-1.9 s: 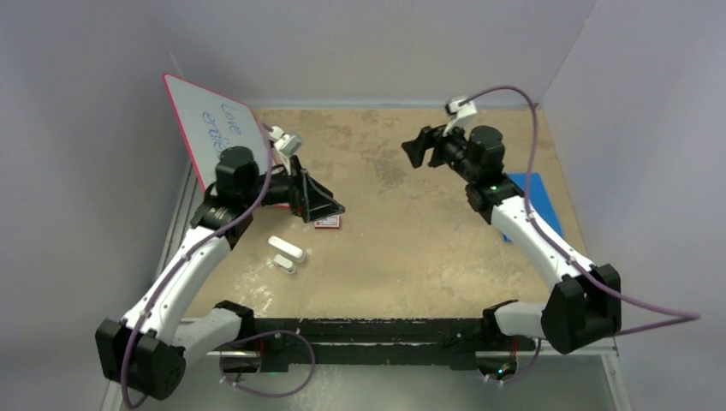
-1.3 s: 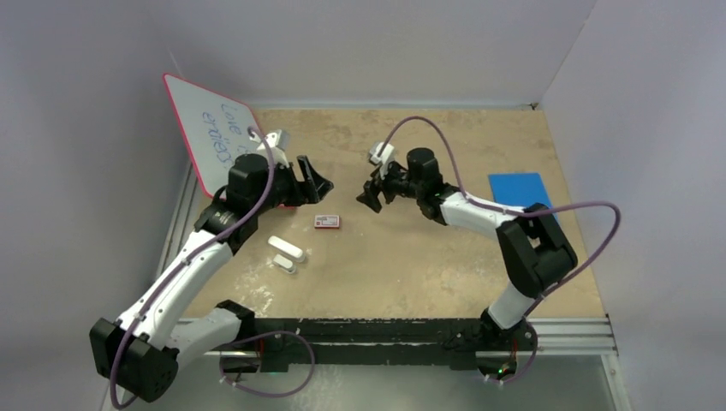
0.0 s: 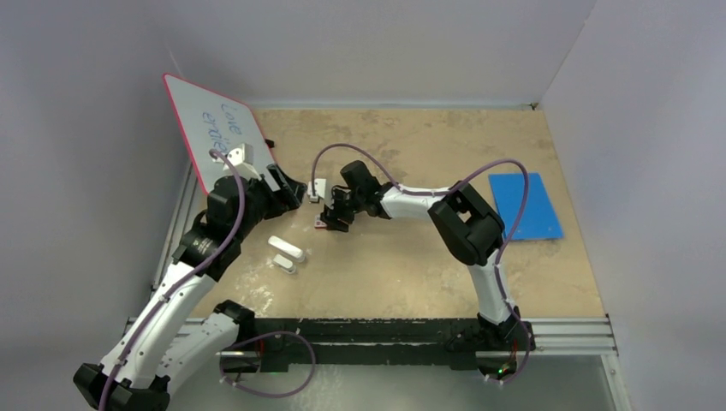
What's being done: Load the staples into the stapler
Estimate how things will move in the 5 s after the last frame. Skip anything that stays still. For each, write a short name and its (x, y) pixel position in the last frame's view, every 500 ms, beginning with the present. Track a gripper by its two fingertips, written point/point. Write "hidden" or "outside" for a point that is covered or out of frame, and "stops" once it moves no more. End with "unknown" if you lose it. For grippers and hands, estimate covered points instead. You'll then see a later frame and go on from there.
red and white staple box: (327, 223) (334, 227) (355, 225) (365, 223) stops
robot's left gripper: (280, 193)/(305, 185) (285, 204)/(308, 194) (297, 214)/(319, 203) (315, 224)/(331, 214) (334, 224)/(344, 215) (345, 222)/(350, 217) (355, 218)/(358, 215) stops
robot's right gripper: (326, 228)/(328, 211) (332, 231)/(332, 220) (355, 231)/(356, 221) (363, 230)/(365, 213) (361, 229)/(362, 216) (360, 228)/(361, 216) (359, 227)/(360, 215) (358, 227)/(360, 216) (350, 229)/(352, 216) (355, 229)/(358, 209) (363, 193)/(380, 181)

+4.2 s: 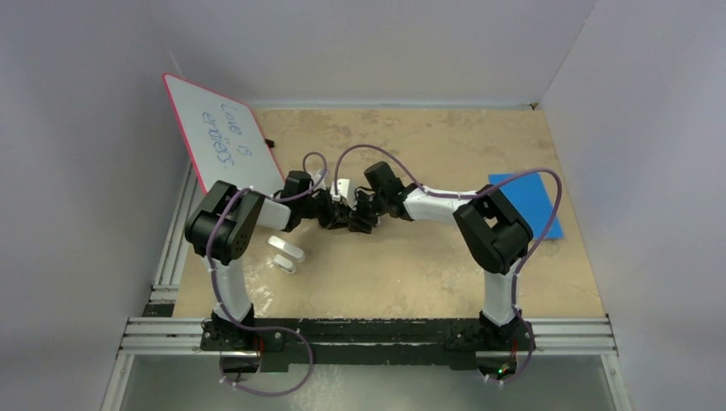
robot's right gripper: (349, 230)/(351, 216) (363, 216)/(369, 196) (367, 189)/(383, 186) (372, 203)/(380, 203) (377, 207)/(393, 207) (379, 206)/(394, 191) (374, 234)/(384, 217) (376, 228)/(383, 217) stops

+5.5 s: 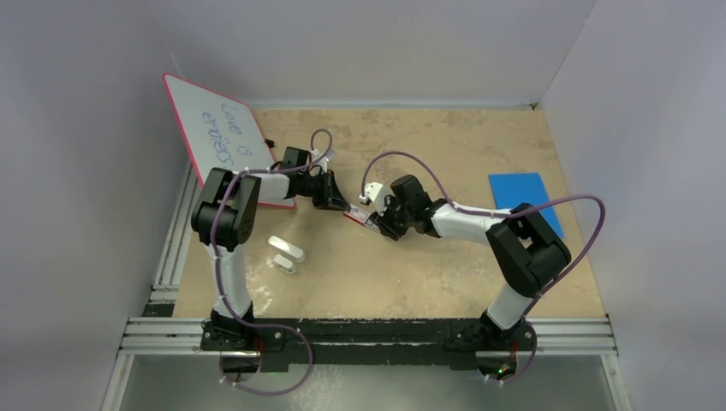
red and white staple box: (356, 213) (355, 212) (353, 210) (352, 208) (352, 208) (352, 208) (353, 206) (357, 201) stops
grey tray of staples: (371, 223) (373, 223) (375, 223) (377, 223) (377, 223) (377, 223) (380, 218) (385, 209) (387, 203) stops
robot's left gripper: (349, 207)/(350, 207) (340, 203)/(342, 202) (328, 190)/(343, 187) (334, 196)/(349, 194) (342, 217)/(350, 214) (345, 220)/(352, 216) (347, 214)/(353, 210) (348, 204)/(354, 201) (344, 196)/(353, 192) stops
robot's right gripper: (382, 232)/(386, 223) (382, 236)/(388, 223) (375, 216)/(387, 197) (370, 189)/(387, 185) (359, 225)/(366, 225) (362, 236)/(369, 237) (371, 227)/(376, 228) (388, 213)/(393, 215) (392, 206)/(399, 207) (386, 207)/(395, 208) (385, 205)/(393, 206)

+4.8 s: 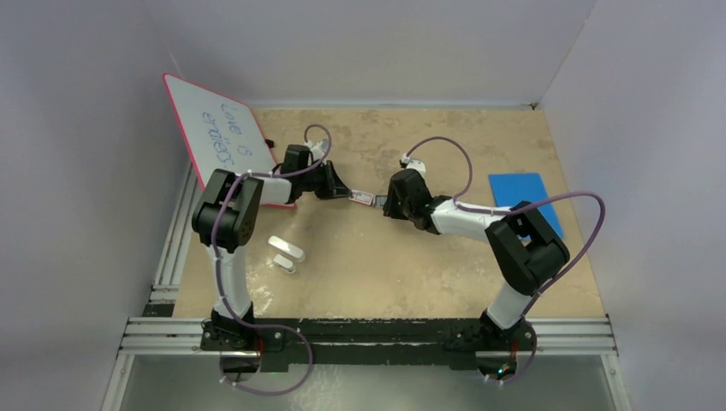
red and white staple box: (362, 198) (348, 193) stops
long white stapler: (287, 249) (287, 249) (287, 249) (287, 249) (287, 249) (287, 248) (286, 248) (309, 249) (332, 245) (353, 241) (352, 241)
robot's left gripper: (351, 193)/(351, 193) (336, 190)/(337, 190) (325, 181)/(337, 177) (301, 150)/(324, 150) (277, 160)/(304, 161) (269, 164)/(296, 163) (250, 160)/(279, 155) (263, 174)/(292, 169) (301, 219)/(322, 214) (328, 252)/(345, 245) (340, 252)/(351, 247)
robot's right gripper: (385, 207)/(393, 208) (384, 203)/(393, 204) (386, 188)/(408, 190) (352, 198)/(375, 186) (290, 255)/(306, 239) (295, 254)/(307, 243) (295, 256)/(302, 249) (318, 256)/(326, 251) (343, 257)/(352, 257) (355, 247)/(362, 251) (353, 248)/(360, 252)

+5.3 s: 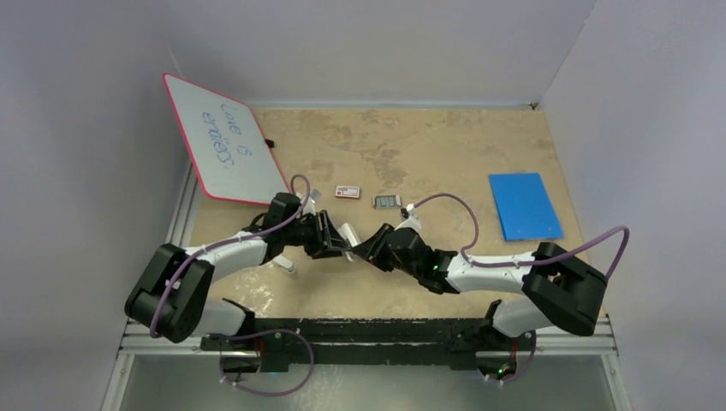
robot's left gripper: (343, 252)/(350, 247) (346, 254)/(350, 251) (344, 259)/(351, 254) (346, 258)/(347, 257) (349, 253)/(350, 253) (350, 260)/(351, 260) (352, 268)/(353, 268) (352, 269)/(353, 269) (353, 268)/(354, 268) (355, 263)/(357, 263) (357, 262)/(358, 262)
robot's right gripper: (353, 250)/(360, 254) (354, 251)/(360, 256) (354, 251)/(360, 255) (352, 252)/(358, 256) (365, 240)/(372, 244) (372, 227)/(379, 231) (372, 218)/(379, 221) (365, 212)/(373, 214) (360, 217)/(373, 220) (357, 216)/(376, 222) (351, 234)/(365, 237)

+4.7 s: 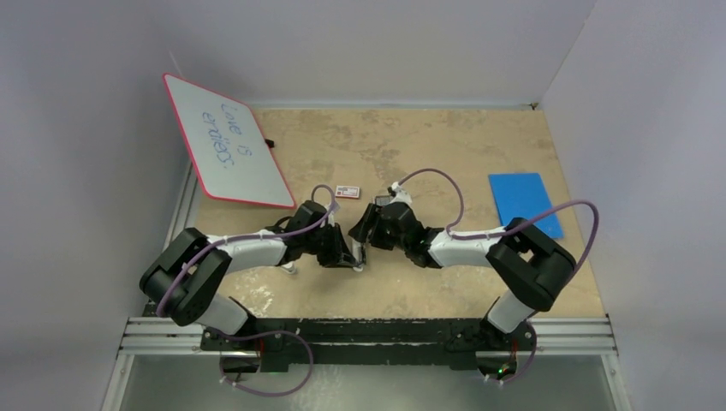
robot's left gripper: (356, 264)/(357, 263) (358, 261)/(359, 261) (351, 266)/(359, 263) (331, 236)/(342, 233) (290, 219)/(305, 215) (286, 221)/(306, 216) (282, 218)/(308, 212) (257, 198)/(284, 188) (253, 198)/(280, 187) (249, 202)/(275, 191) (262, 211)/(288, 201)
robot's right gripper: (350, 232)/(368, 236) (357, 234)/(364, 236) (361, 232)/(367, 233) (354, 227)/(361, 228) (355, 227)/(361, 227) (351, 225)/(362, 225) (340, 220)/(361, 219) (304, 241)/(323, 231) (283, 271)/(298, 256) (283, 268)/(290, 261) (305, 268)/(310, 264)

